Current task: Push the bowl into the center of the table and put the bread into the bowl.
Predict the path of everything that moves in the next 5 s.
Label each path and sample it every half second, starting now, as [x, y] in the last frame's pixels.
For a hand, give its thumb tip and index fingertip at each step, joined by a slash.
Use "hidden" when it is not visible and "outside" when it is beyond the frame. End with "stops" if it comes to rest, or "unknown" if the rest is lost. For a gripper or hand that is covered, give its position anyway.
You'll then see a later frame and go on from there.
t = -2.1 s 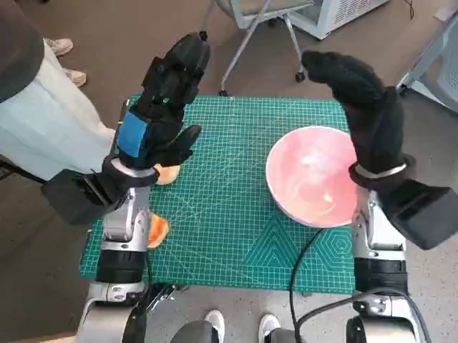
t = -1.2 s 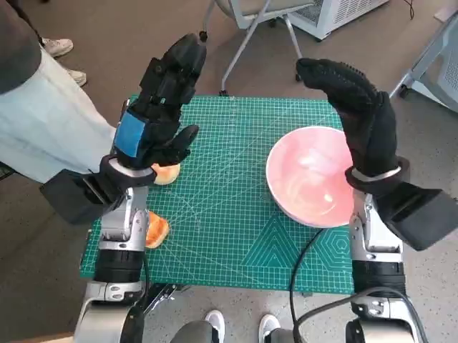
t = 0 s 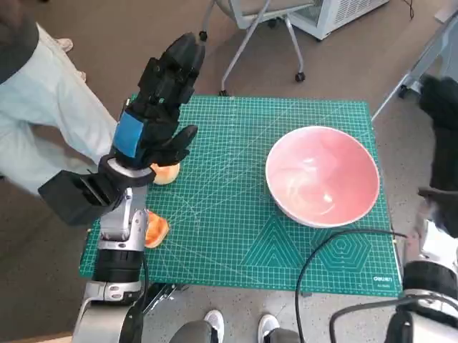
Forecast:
pink bowl: [322, 177] [322, 177] [322, 177] [322, 177] [301, 171] [280, 166] [264, 166] [260, 166] stops
left robot hand: [194, 127]/[200, 46] [194, 128]/[200, 48] [194, 127]/[200, 48] [185, 129]/[189, 48] [177, 132]/[178, 51] [168, 134]/[167, 55] [165, 136]/[162, 56] [164, 136]/[160, 58] [166, 136]/[162, 58] [182, 132]/[179, 51] [203, 124]/[205, 33]
right robot hand: [457, 91]/[426, 82] [457, 140]/[440, 120] [449, 153]/[417, 143] [420, 152]/[389, 141] [398, 137]/[366, 128] [375, 122]/[343, 114] [358, 115]/[326, 109] [354, 113]/[321, 108] [375, 96]/[339, 86] [390, 86]/[329, 64] [400, 87]/[318, 57]

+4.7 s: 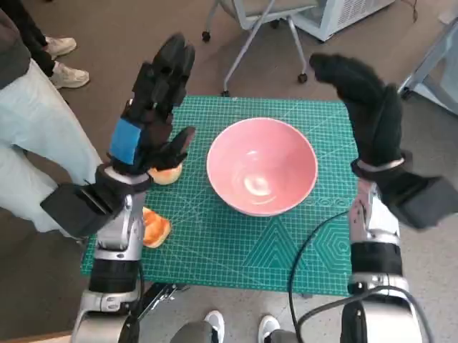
long striped bread: [139, 224] [139, 224] [139, 224] [139, 224] [139, 224] [139, 224] [139, 224] [139, 223] [140, 222] [142, 194] [155, 161]
left robot hand: [192, 129]/[190, 47] [210, 120]/[214, 24] [201, 130]/[212, 29] [136, 167]/[159, 83] [109, 215]/[146, 150] [115, 237]/[157, 185] [124, 242]/[170, 201] [132, 239]/[175, 208] [135, 237]/[173, 214] [139, 213]/[175, 185] [154, 183]/[191, 149]
right robot hand: [391, 86]/[316, 58] [405, 88]/[319, 56] [403, 87]/[318, 57] [407, 89]/[320, 57] [405, 92]/[320, 59] [400, 91]/[316, 61] [396, 89]/[313, 61] [404, 87]/[317, 59] [410, 89]/[322, 59] [414, 89]/[326, 58] [417, 89]/[329, 57]

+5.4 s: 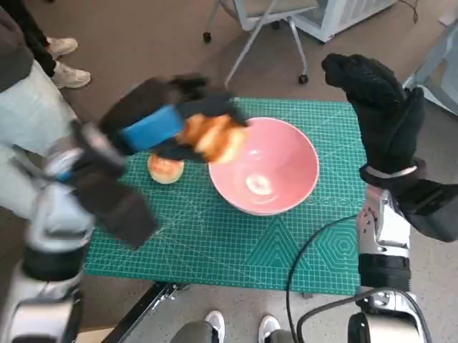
long striped bread: [204, 136] [260, 133] [263, 154] [258, 175] stops
left robot hand: [203, 159]/[245, 124] [255, 153]/[301, 127] [254, 174]/[301, 148] [250, 180]/[301, 133] [235, 171]/[283, 113] [179, 159]/[212, 88] [141, 156]/[163, 81] [147, 165]/[169, 99] [158, 167]/[177, 111] [162, 175]/[180, 128] [163, 181]/[182, 144]
right robot hand: [417, 90]/[329, 59] [426, 94]/[338, 61] [430, 100]/[342, 65] [437, 101]/[350, 64] [428, 106]/[342, 68] [423, 103]/[337, 67] [420, 98]/[333, 65] [420, 94]/[333, 62] [421, 93]/[334, 62] [425, 94]/[336, 62] [425, 95]/[337, 63]

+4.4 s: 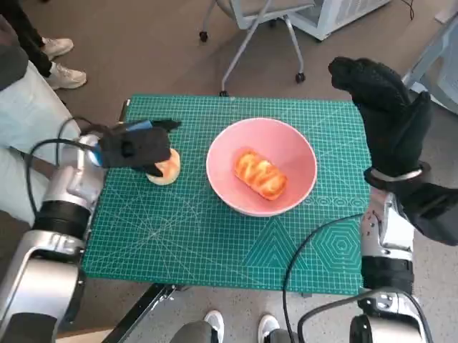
round bread bun: [162, 166] [162, 167] [162, 169] [163, 158] [177, 134] [216, 127] [257, 146] [263, 158] [263, 159] stops
left robot hand: [162, 174]/[180, 124] [163, 180]/[182, 141] [164, 185]/[185, 156] [162, 173]/[185, 144] [175, 153]/[199, 119] [211, 150]/[242, 113] [249, 167]/[286, 135] [254, 172]/[287, 138] [249, 163]/[276, 111] [245, 154]/[265, 83] [232, 140]/[243, 55]

